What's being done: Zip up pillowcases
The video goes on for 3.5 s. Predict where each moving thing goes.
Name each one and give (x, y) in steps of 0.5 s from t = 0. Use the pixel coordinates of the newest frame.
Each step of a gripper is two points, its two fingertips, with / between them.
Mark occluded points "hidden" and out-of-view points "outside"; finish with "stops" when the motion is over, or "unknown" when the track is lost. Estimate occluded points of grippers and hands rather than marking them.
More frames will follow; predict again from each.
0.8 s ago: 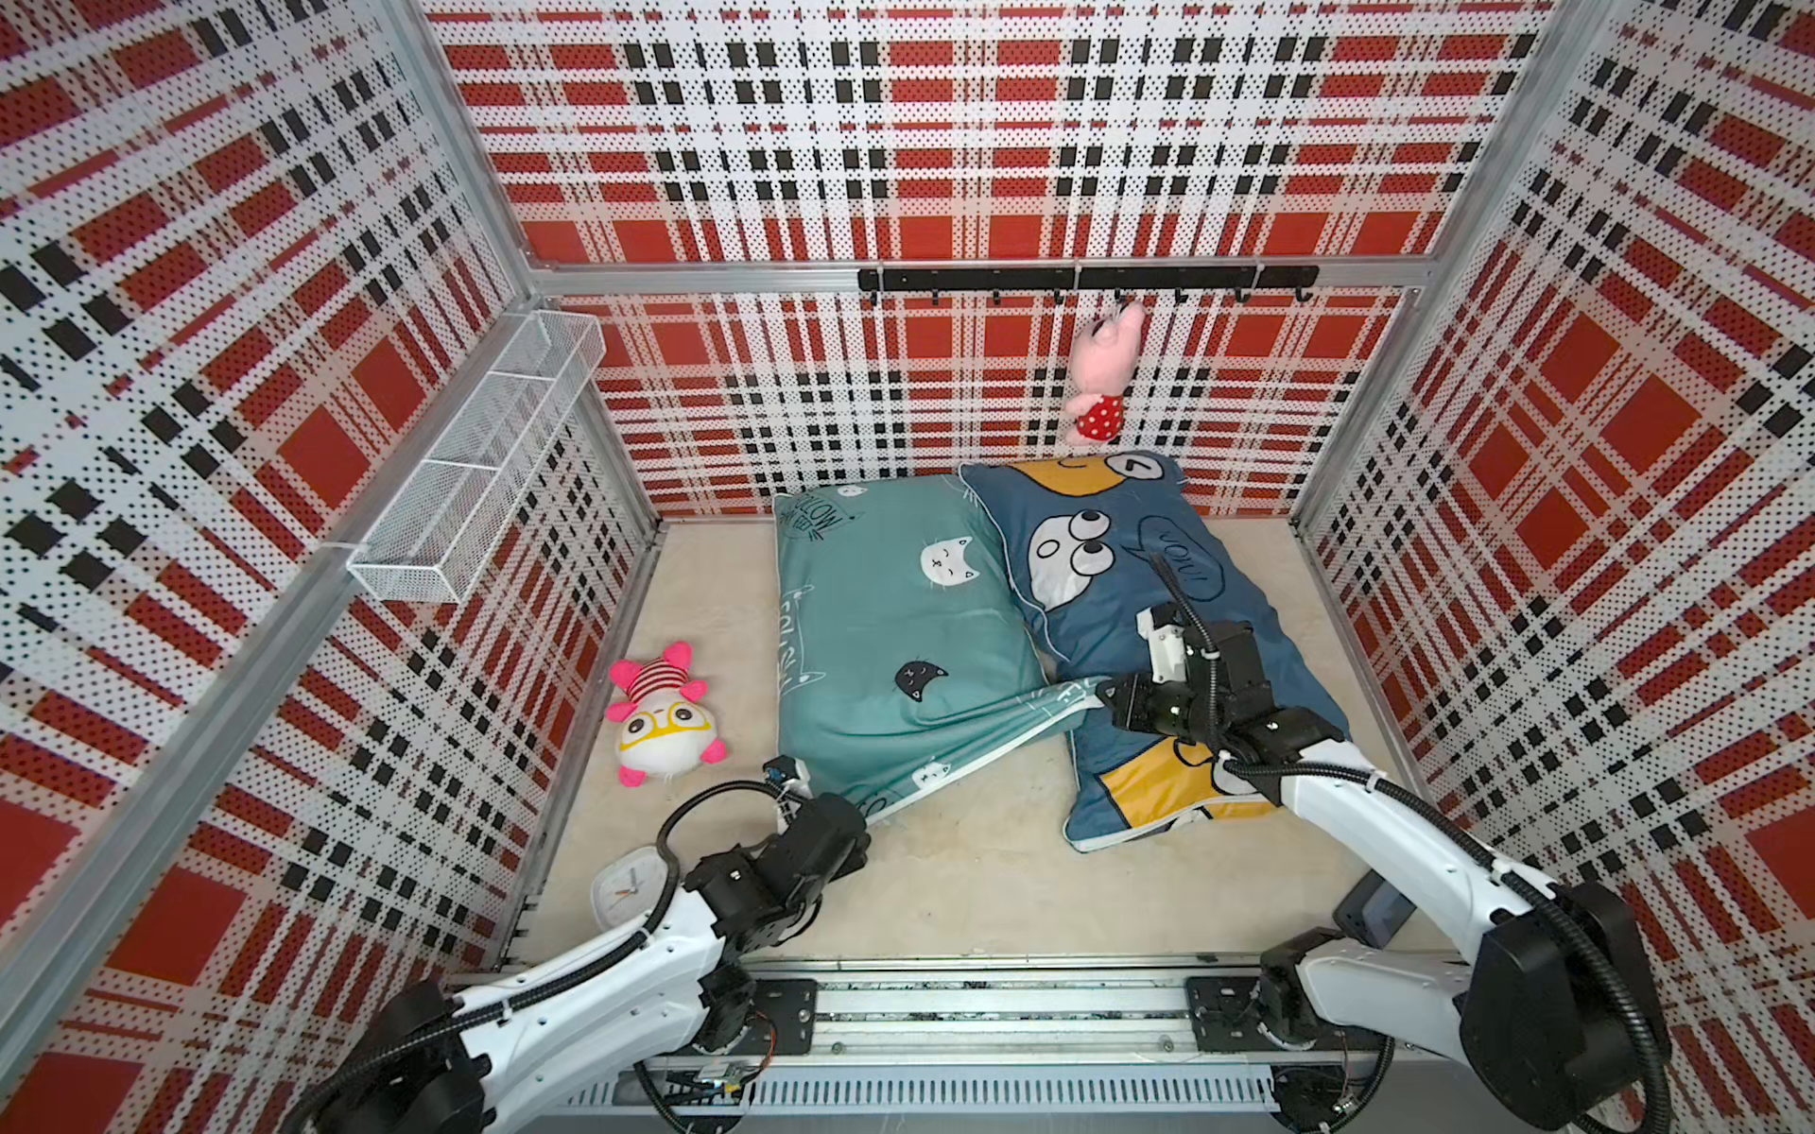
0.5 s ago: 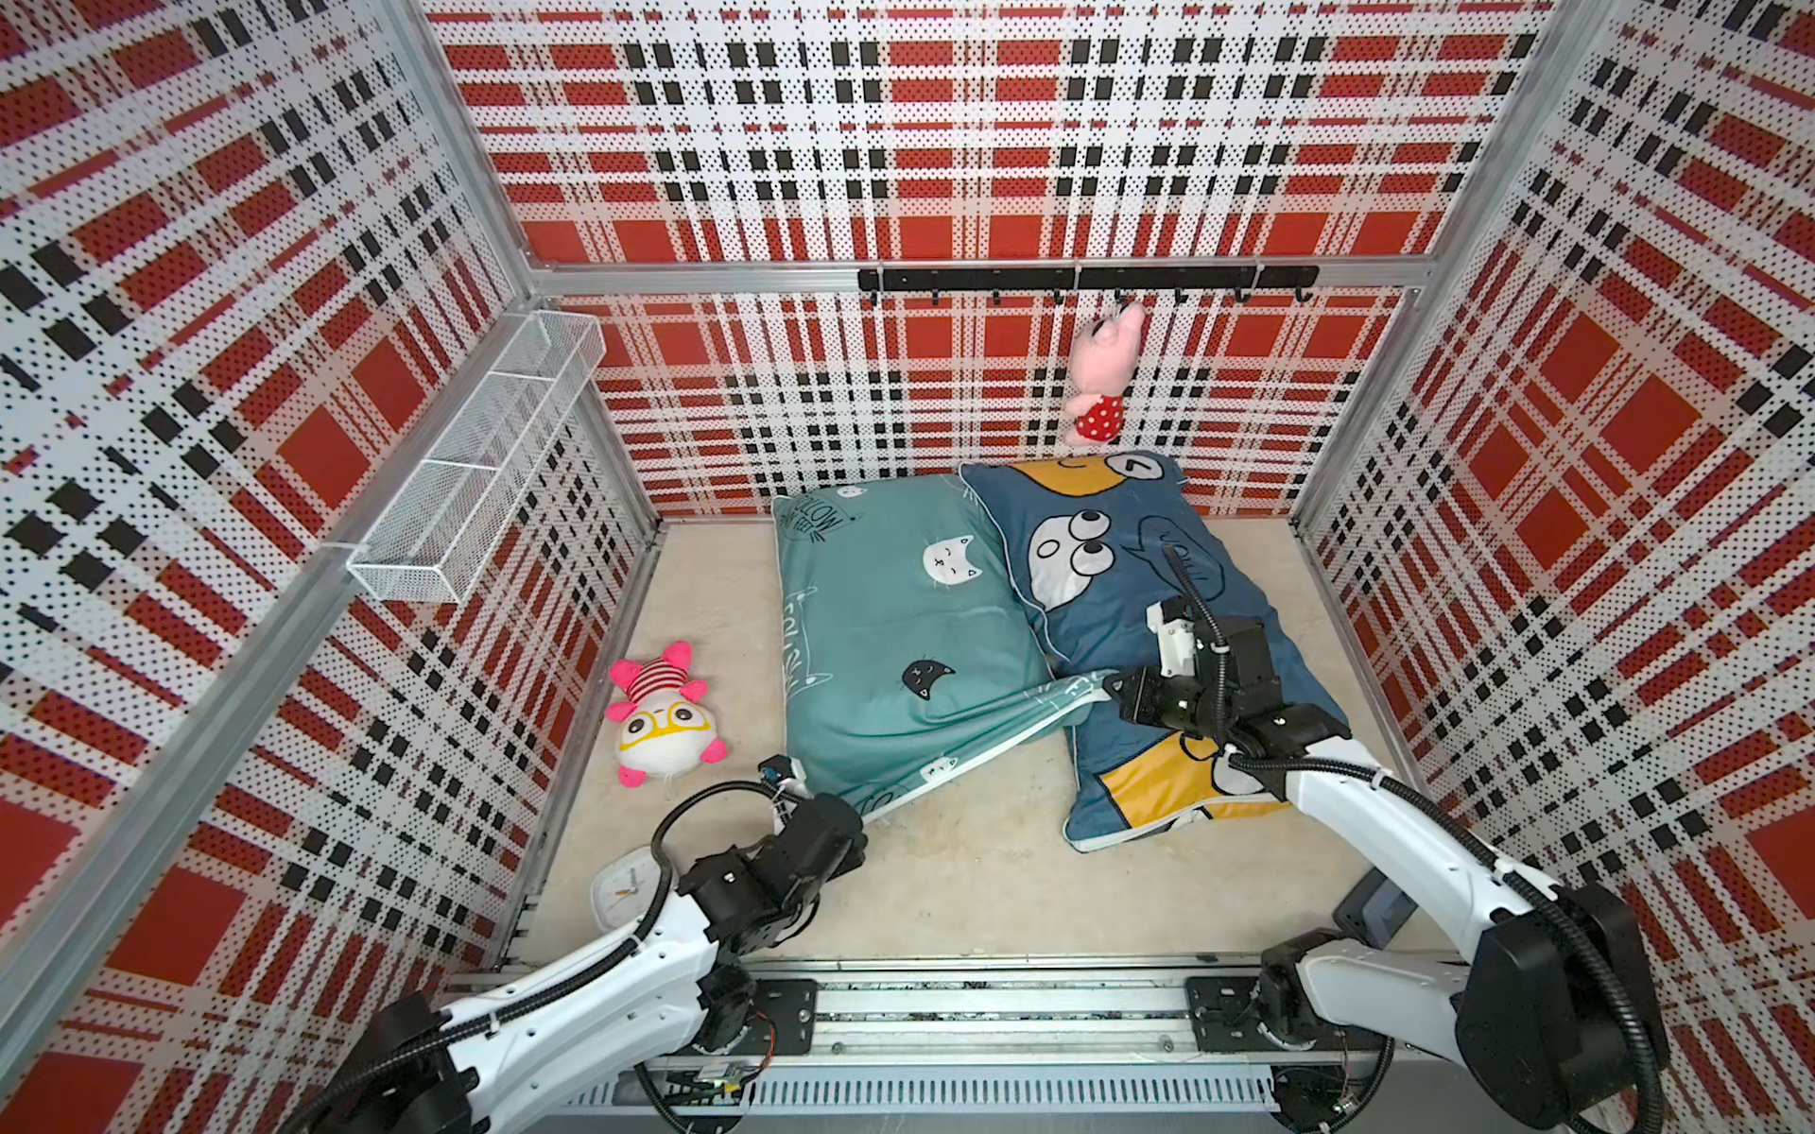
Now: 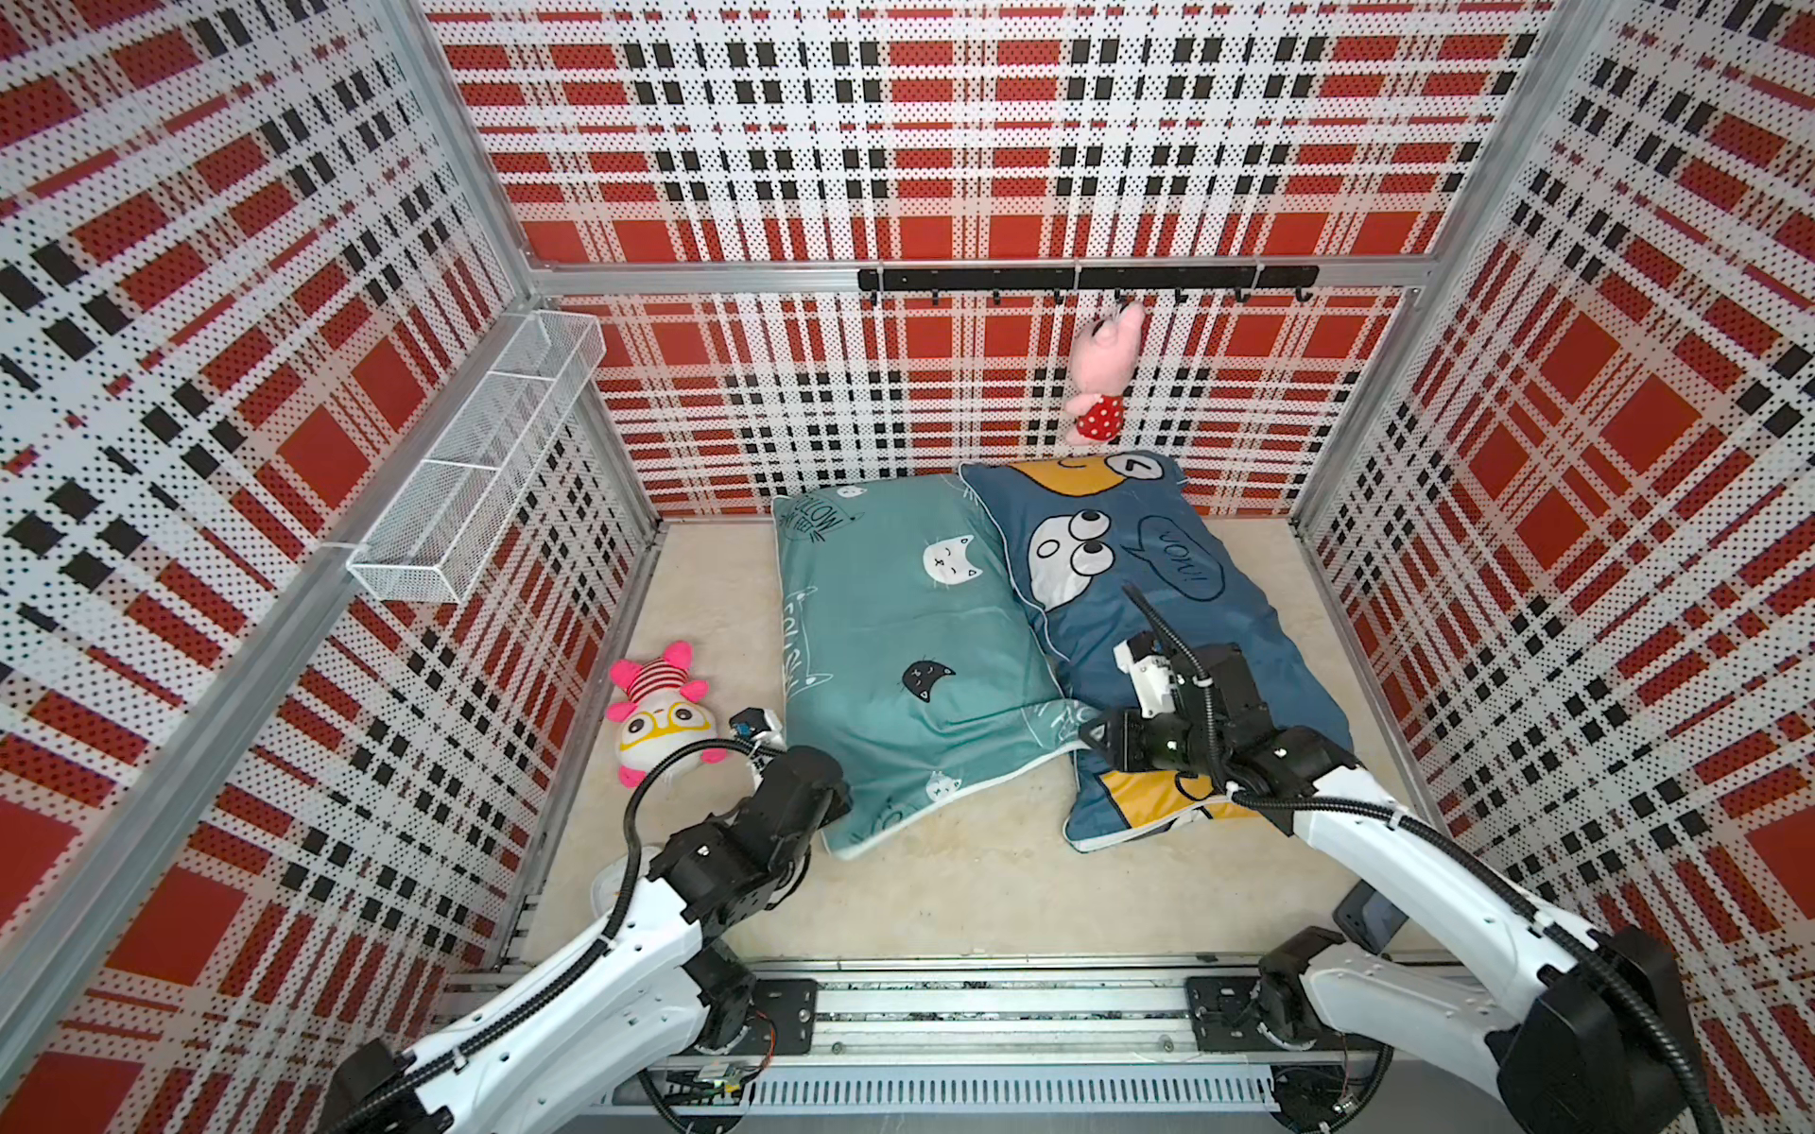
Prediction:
teal cat-print pillowcase: (910, 661) (913, 669) (905, 669) (882, 669) stops
blue cartoon-print pillowcase: (1160, 652) (1160, 652) (1150, 653) (1120, 654) stops
robot's left gripper: (814, 773)/(829, 763) (762, 715)/(809, 691) (744, 693)/(795, 668) (680, 689)/(731, 656) (674, 680)/(729, 651) (686, 671)/(749, 649) stops
robot's right gripper: (1081, 731)/(1095, 730) (1221, 604)/(1290, 624) (1203, 604)/(1254, 629) (1160, 629)/(1211, 647) (1225, 662)/(1293, 682) (1203, 653)/(1275, 665) stops

